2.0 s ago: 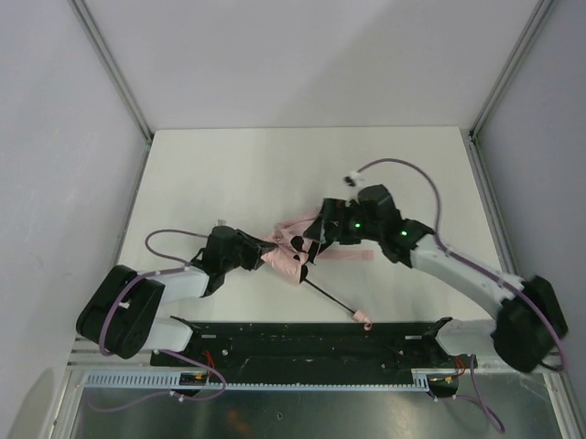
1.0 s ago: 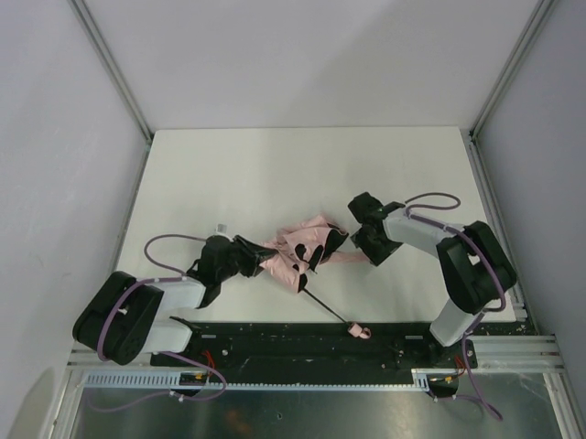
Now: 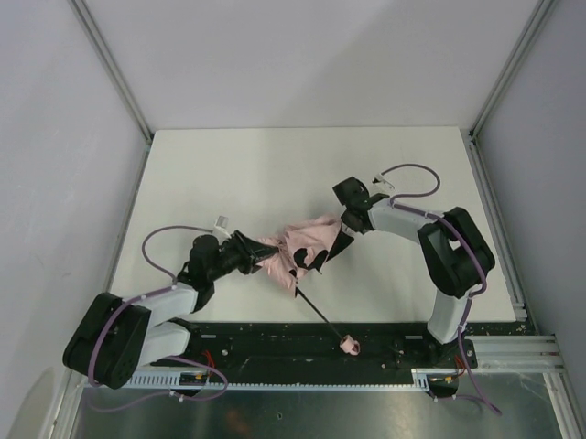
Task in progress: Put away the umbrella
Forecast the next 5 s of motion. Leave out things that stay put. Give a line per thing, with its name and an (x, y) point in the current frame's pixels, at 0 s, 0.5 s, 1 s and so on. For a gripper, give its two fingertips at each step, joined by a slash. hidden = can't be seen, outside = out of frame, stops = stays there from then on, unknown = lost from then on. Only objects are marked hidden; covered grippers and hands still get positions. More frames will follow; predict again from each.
pink and black folding umbrella: (304, 256) (302, 252) (302, 254) (303, 253) (303, 253) (304, 253) (306, 251) (305, 244) (304, 237) (303, 230) (305, 230)
robot's left gripper: (276, 253)/(277, 249) (271, 250)/(274, 245) (270, 256)/(273, 251) (271, 257)/(274, 252) (272, 257)/(275, 251) (271, 256)/(274, 249) (271, 256)/(274, 250) (268, 253)/(270, 247) (260, 254)/(271, 229) (261, 239)/(270, 215) (268, 252)/(278, 227)
robot's right gripper: (353, 222)/(353, 222) (348, 201)/(348, 201) (345, 203)/(345, 203) (344, 198)/(348, 201) (325, 193)/(350, 189) (270, 277)/(282, 255) (274, 269)/(284, 253) (273, 260)/(280, 250) (274, 251)/(281, 243) (280, 245)/(285, 242) (281, 243)/(284, 242)

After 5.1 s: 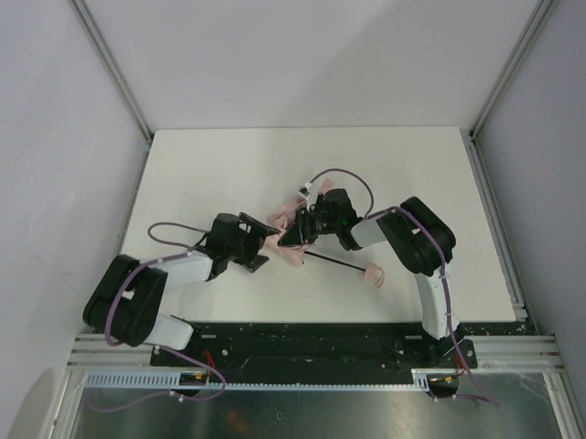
pink and black folding umbrella: (306, 230) (308, 236) (309, 240) (309, 241) (308, 233) (307, 226) (307, 230) (309, 236) (309, 239) (309, 233) (307, 231)
robot's left gripper: (268, 256)/(278, 231) (277, 239)/(278, 237) (279, 246)/(280, 243) (277, 250)/(278, 246) (266, 256)/(275, 232) (264, 240)/(272, 215) (274, 247)/(280, 229) (277, 245)/(278, 242) (275, 248)/(276, 244) (269, 249)/(275, 234) (269, 248)/(281, 224)
robot's right gripper: (281, 243)/(284, 242) (279, 244)/(283, 242) (274, 257)/(288, 245) (280, 255)/(289, 246) (278, 245)/(286, 237) (279, 239)/(284, 234) (281, 245)/(284, 243) (276, 256)/(287, 246) (284, 257)/(300, 239) (283, 251)/(288, 245) (281, 248)/(284, 244)

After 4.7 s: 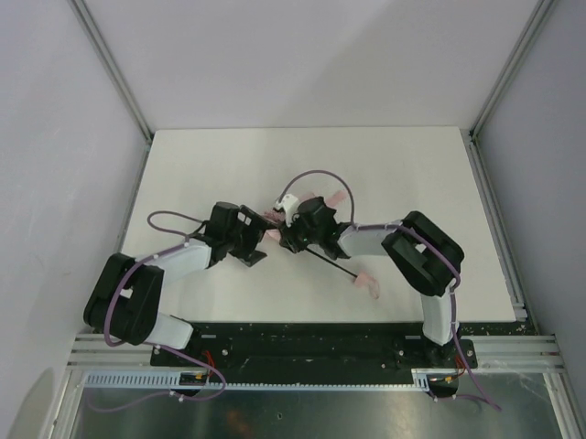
pink and black folding umbrella: (309, 229) (306, 234) (305, 238) (306, 240) (305, 239) (302, 243) (301, 248) (301, 251) (304, 253) (304, 251) (301, 244)
robot's left gripper: (266, 253)/(278, 227) (270, 248)/(280, 228) (272, 245)/(275, 236) (274, 249)/(277, 239) (268, 251)/(276, 231) (266, 253)/(278, 228) (274, 246)/(276, 240) (276, 248)/(279, 239) (276, 250)/(280, 241) (273, 248)/(276, 239) (265, 251)/(275, 229)
robot's right gripper: (282, 244)/(287, 238) (280, 256)/(282, 253) (276, 258)/(283, 252) (279, 261)/(292, 245) (279, 254)/(284, 248) (278, 258)/(280, 255) (280, 260)/(282, 259) (274, 268)/(289, 255) (280, 262)/(294, 238) (284, 249)/(286, 247) (280, 241)/(283, 238)

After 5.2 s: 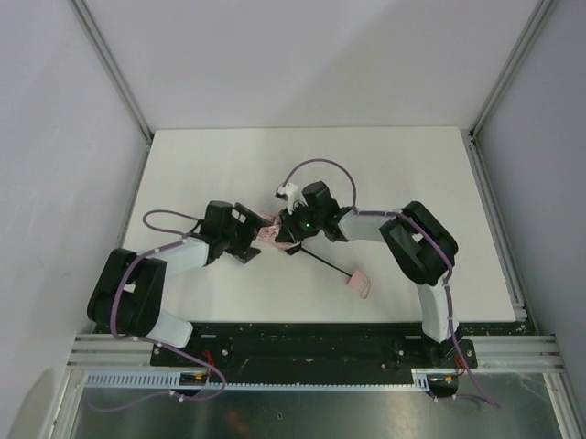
pink and black folding umbrella: (299, 240) (300, 243) (301, 245) (300, 249) stops
robot's left gripper: (261, 249)/(272, 224) (270, 244)/(277, 230) (273, 242)/(276, 235) (273, 246)/(277, 239) (272, 246)/(276, 238) (261, 250)/(275, 227) (270, 240)/(274, 233) (274, 240)/(276, 236) (274, 243)/(276, 238) (266, 252)/(278, 229) (272, 247)/(279, 235)
robot's right gripper: (278, 240)/(281, 237) (279, 245)/(281, 243) (279, 246)/(283, 244) (271, 265)/(291, 244) (282, 249)/(286, 245) (277, 245)/(283, 240) (280, 251)/(283, 249) (273, 262)/(290, 248) (283, 254)/(292, 244) (281, 251)/(287, 244) (276, 253)/(281, 249)

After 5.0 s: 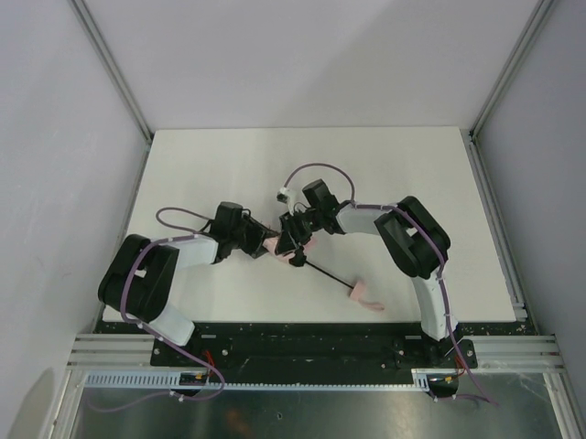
pink and black folding umbrella: (299, 252) (298, 252) (297, 252) (297, 251) (299, 254) (301, 252) (303, 242) stops
robot's left gripper: (273, 247)/(278, 236) (277, 242)/(280, 237) (277, 244)/(280, 238) (270, 250)/(281, 226) (276, 251)/(282, 241) (282, 243)/(287, 235) (289, 228)/(292, 221) (290, 224)/(293, 218) (292, 226)/(294, 219) stops
robot's right gripper: (276, 253)/(281, 249) (275, 256)/(286, 247) (285, 251)/(288, 247) (280, 251)/(286, 244) (281, 261)/(287, 255) (277, 262)/(294, 249) (291, 234)/(312, 226) (317, 212)/(337, 214) (284, 247)/(306, 234) (304, 221)/(307, 220) (295, 234)/(317, 221)

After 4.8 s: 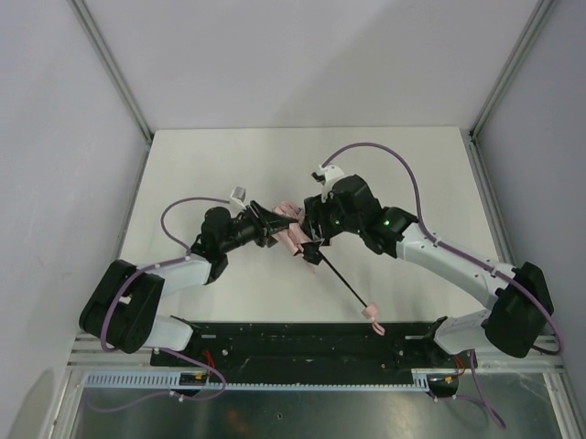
pink and black folding umbrella: (306, 241) (305, 241) (306, 238) (307, 230) (309, 233) (312, 213) (312, 197) (314, 195) (317, 214) (313, 227) (310, 235)
robot's left gripper: (294, 228)/(296, 221) (295, 228)/(296, 221) (294, 226)/(296, 220) (293, 217)/(295, 213) (293, 223)/(294, 218) (296, 205)/(295, 200) (296, 187)/(293, 182) (297, 185)/(294, 180) (299, 204)/(296, 197) (297, 220)/(298, 214) (297, 227)/(300, 221)
robot's right gripper: (301, 228)/(316, 221) (287, 243)/(307, 227) (300, 230)/(300, 230) (300, 223)/(300, 223) (300, 224)/(319, 217) (373, 202)/(390, 221) (322, 218)/(322, 241) (315, 216)/(310, 232) (344, 202)/(344, 202) (332, 190)/(332, 190) (327, 215)/(327, 215)

